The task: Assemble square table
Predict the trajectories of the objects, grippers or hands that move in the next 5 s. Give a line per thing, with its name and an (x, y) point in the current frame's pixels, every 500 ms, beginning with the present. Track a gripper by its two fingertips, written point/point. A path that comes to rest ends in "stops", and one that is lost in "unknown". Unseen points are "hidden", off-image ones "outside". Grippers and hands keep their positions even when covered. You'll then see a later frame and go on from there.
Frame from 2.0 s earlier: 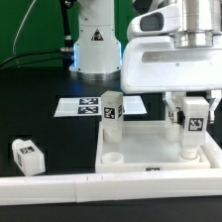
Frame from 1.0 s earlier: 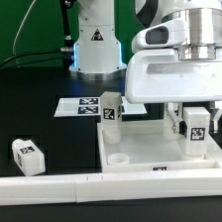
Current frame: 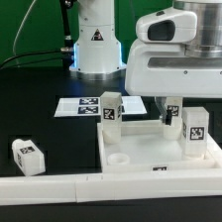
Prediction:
white table leg: (195, 135) (193, 135) (192, 136) (197, 138) (199, 139) (199, 139) (199, 139) (198, 140) stops
white square tabletop: (155, 147) (152, 146) (152, 146) (158, 149) stops
gripper: (172, 123)/(218, 124) (184, 122)/(205, 125) (184, 124)/(202, 129) (189, 126)/(198, 133) (184, 123)/(211, 136) (177, 125)/(219, 132) (180, 129)/outside (191, 129)/(210, 133) (196, 129)/(204, 136) (191, 127)/(215, 137) (182, 128)/outside

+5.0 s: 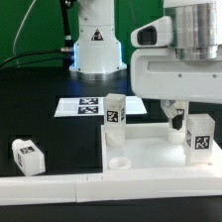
gripper: (182, 128)/outside (185, 133)/outside (188, 135)/(210, 134) (184, 134)/(205, 136) (184, 133)/(203, 136) (194, 129)/(201, 135) (188, 127)/(210, 138) (186, 125)/outside (181, 132)/outside (187, 131)/(208, 132) (196, 127)/(204, 133)

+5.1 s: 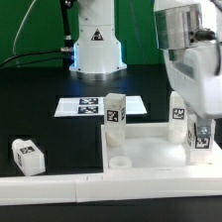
white table leg: (201, 142) (199, 142) (199, 142) (200, 142) (197, 142) (193, 142) stops
white square tabletop: (159, 150) (159, 150) (159, 150) (159, 150) (157, 150) (154, 148) stops
gripper: (197, 127)/(203, 133) (198, 127)/(200, 134) (186, 124)/(218, 133) (185, 130)/outside (188, 132)/(211, 134) (182, 131)/(204, 134) (174, 127)/(209, 131) (168, 121)/(216, 127) (126, 115)/(174, 118) (126, 117)/(178, 118) (51, 133)/(99, 127)

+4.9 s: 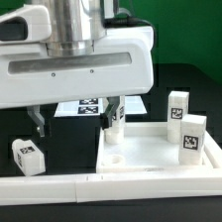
white table leg: (28, 157) (28, 157) (28, 157) (27, 157) (22, 151) (15, 126) (26, 131) (41, 133) (39, 119) (42, 116) (43, 118)
gripper: (54, 131)/(103, 125) (44, 142)/(89, 130) (2, 158)/(43, 145) (5, 165)/(44, 153) (10, 154)/(29, 150) (5, 129)/(23, 127) (37, 138)/(54, 138) (34, 139)/(51, 139) (32, 116)/(47, 116) (34, 117)/(48, 117) (36, 119)/(49, 119)

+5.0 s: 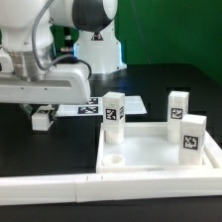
white table leg: (43, 118) (43, 118) (43, 118) (43, 118) (43, 118) (44, 117) (47, 111) (47, 101) (55, 92) (60, 91) (53, 92)
gripper: (36, 119)/(49, 119) (30, 114)/(58, 114) (26, 123)/(58, 122) (32, 119)/(62, 118) (30, 117)/(60, 116) (36, 117)/(54, 116) (39, 104)/(53, 102) (35, 102)/(50, 100) (40, 89)/(57, 86) (49, 84)/(69, 83) (46, 78)/(66, 80)

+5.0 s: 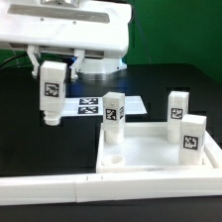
white table leg: (53, 92) (130, 103) (118, 109) (110, 122) (113, 130) (111, 134) (112, 134) (113, 134) (113, 134) (115, 134) (118, 139)
gripper: (46, 78)/(66, 80) (109, 91)/(129, 90) (104, 94)/(124, 94) (102, 113)/(122, 113) (103, 117)/(124, 117) (103, 125)/(123, 125) (95, 126)/(130, 126) (106, 122)/(151, 117) (95, 125)/(139, 120) (107, 124)/(127, 123) (112, 128)/(126, 130)

